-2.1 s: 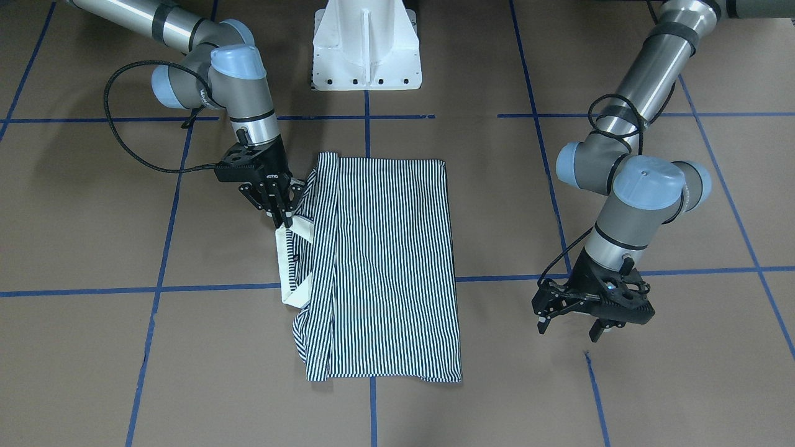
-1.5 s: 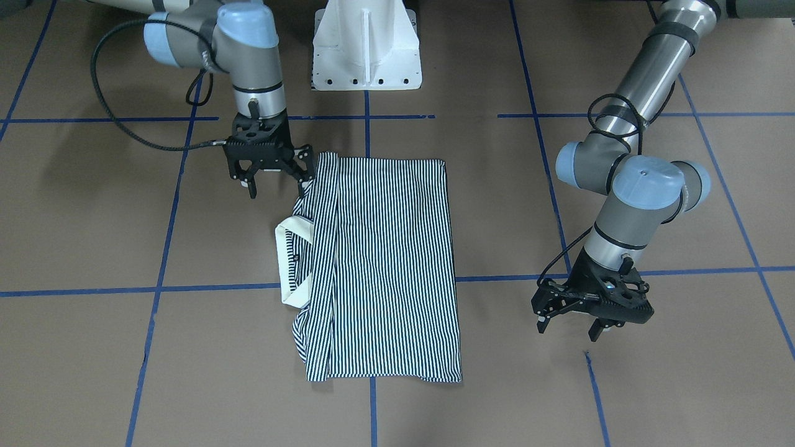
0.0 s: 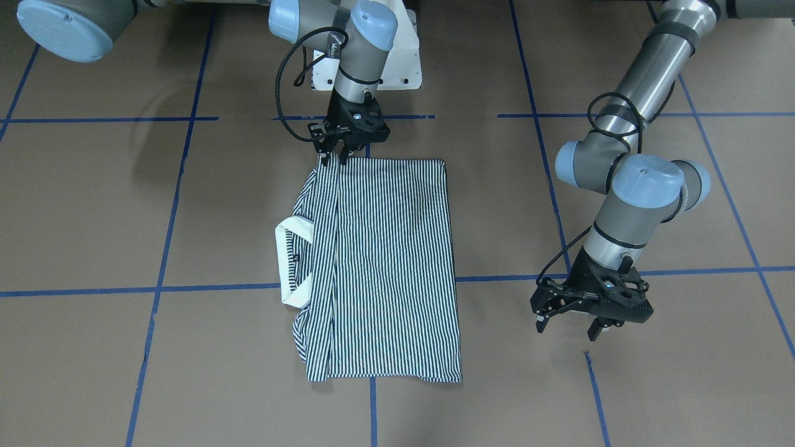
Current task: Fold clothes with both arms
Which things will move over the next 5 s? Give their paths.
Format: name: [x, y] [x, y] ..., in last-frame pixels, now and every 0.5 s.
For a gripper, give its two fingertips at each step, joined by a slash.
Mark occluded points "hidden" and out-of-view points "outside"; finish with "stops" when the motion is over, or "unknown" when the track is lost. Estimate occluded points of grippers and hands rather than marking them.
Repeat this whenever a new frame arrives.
robot's right gripper: [343, 165]/[325, 167] [331, 170]/[327, 170] [312, 169]/[312, 169] [290, 163]/[289, 163] [301, 157]/[275, 159] [313, 161]/[274, 166] [307, 174]/[294, 176] [302, 175]/[302, 175] [288, 173]/[288, 173] [283, 165]/[280, 165] [304, 173]/[266, 176]

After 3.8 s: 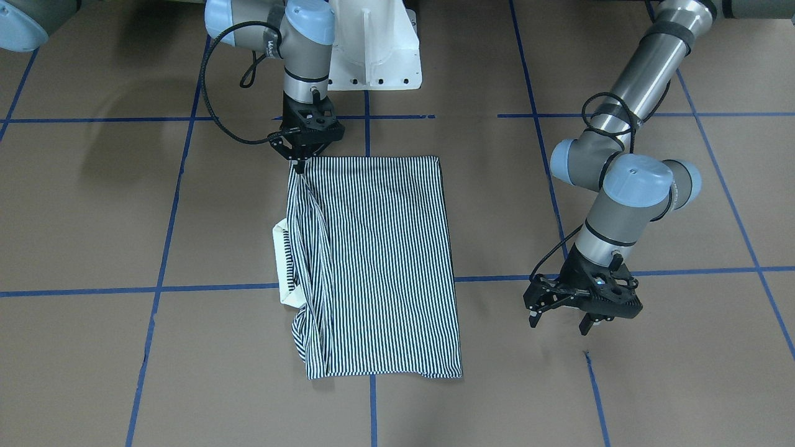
striped shirt with white collar: [371, 267] [369, 265] [367, 264] [366, 263] [366, 263] [366, 263] [362, 265] [354, 268] stops
robot's left gripper: [580, 331]/[533, 324] [580, 329]/[534, 322] [579, 329]/[533, 322] [576, 328]/[530, 320] [575, 328]/[529, 320] [575, 328]/[529, 319] [576, 327]/[530, 319] [577, 327]/[530, 319] [566, 322]/[519, 313] [504, 262]/[462, 255] [459, 187]/[424, 183]
robot's right gripper: [297, 175]/[297, 175] [280, 168]/[280, 168] [296, 164]/[271, 166] [315, 205]/[270, 209] [321, 256]/[275, 262] [315, 262]/[269, 268] [272, 277]/[224, 285] [220, 295]/[168, 305] [248, 284]/[196, 296] [271, 219]/[225, 227] [285, 194]/[247, 199]

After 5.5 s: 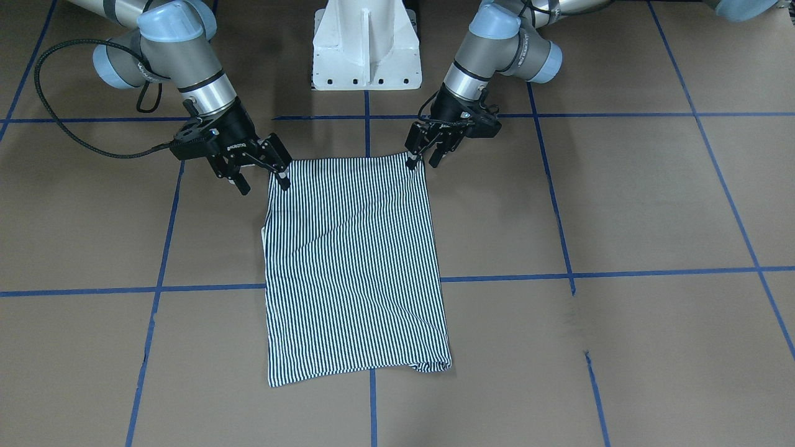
robot's left gripper: [431, 167]/[409, 169] [425, 167]/[409, 169] [418, 165]/[402, 166] [410, 165]/[403, 165] [406, 164]/[405, 164] stops
robot's right gripper: [287, 192]/[250, 196] [287, 192]/[250, 196] [287, 192]/[250, 196] [287, 191]/[250, 196] [298, 190]/[264, 190] [316, 189]/[291, 180] [312, 182]/[288, 170] [312, 180]/[290, 168] [316, 188]/[293, 177] [312, 189]/[293, 180] [305, 185]/[303, 184]

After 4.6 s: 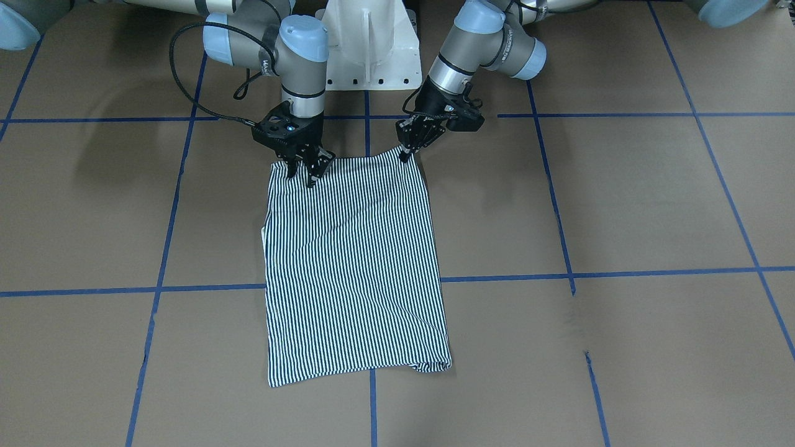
striped shirt with white collar: [354, 268] [355, 255] [360, 227] [369, 180] [371, 197] [373, 215] [374, 226] stops
robot's left gripper: [403, 162]/[402, 162] [401, 158]/[401, 158] [407, 115]/[406, 115] [417, 72]/[416, 72] [424, 122]/[423, 122] [440, 164]/[439, 164] [446, 207]/[445, 207] [447, 215]/[446, 215] [464, 215]/[439, 218] [498, 215]/[453, 213] [500, 215]/[456, 213]
robot's right gripper: [306, 187]/[299, 184] [307, 182]/[305, 182] [312, 146]/[310, 145] [309, 111]/[306, 110] [319, 153]/[316, 152] [331, 211]/[329, 211] [331, 233]/[329, 232] [339, 244]/[337, 243] [346, 249]/[333, 245] [369, 235]/[325, 229] [371, 217]/[328, 217]

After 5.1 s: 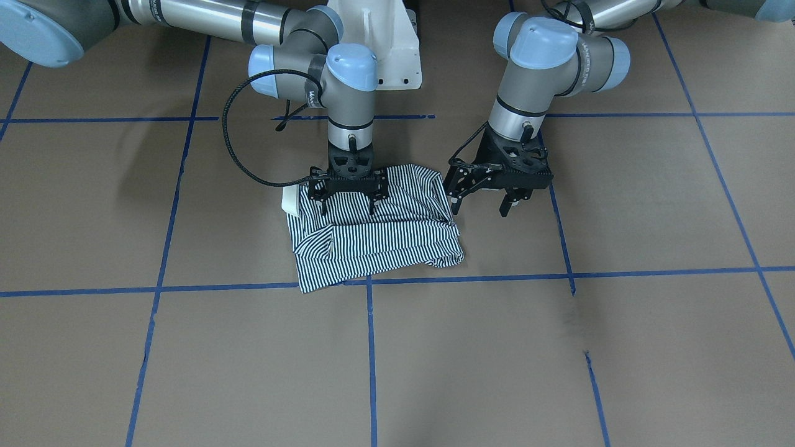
robot's left gripper: [500, 215]/[456, 213] [500, 215]/[455, 212] [499, 214]/[455, 212] [497, 213]/[453, 211] [478, 208]/[436, 208] [460, 215]/[420, 219] [471, 228]/[431, 232] [507, 262]/[464, 267] [497, 249]/[453, 250] [461, 208]/[420, 207] [463, 199]/[423, 196]
robot's right gripper: [371, 216]/[328, 217] [367, 225]/[323, 226] [361, 262]/[315, 260] [328, 333]/[277, 331] [322, 333]/[268, 334] [317, 325]/[264, 327] stops

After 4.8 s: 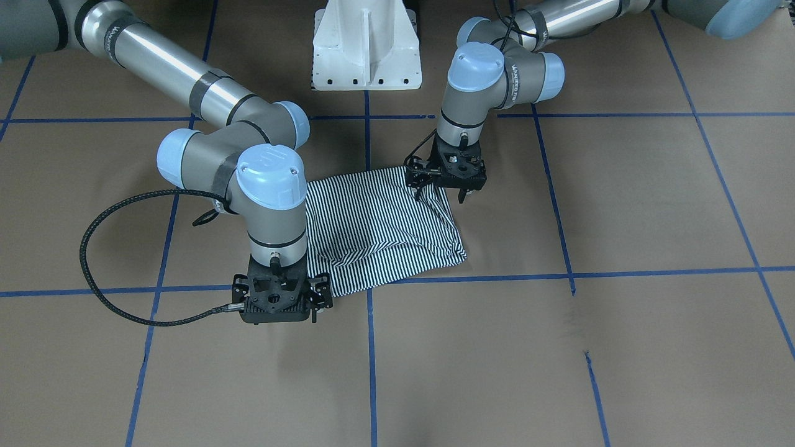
robot's left gripper: [458, 202]/[418, 199] [472, 191]/[432, 186] [493, 185]/[453, 180] [485, 175]/[444, 167] [521, 183]/[477, 175] [669, 181]/[615, 167] outside outside outside outside outside
robot's right gripper: [313, 323]/[260, 325] [310, 323]/[257, 325] [305, 321]/[252, 323] [301, 311]/[248, 314] [261, 267]/[208, 275] [107, 247]/[45, 262] outside outside outside outside outside

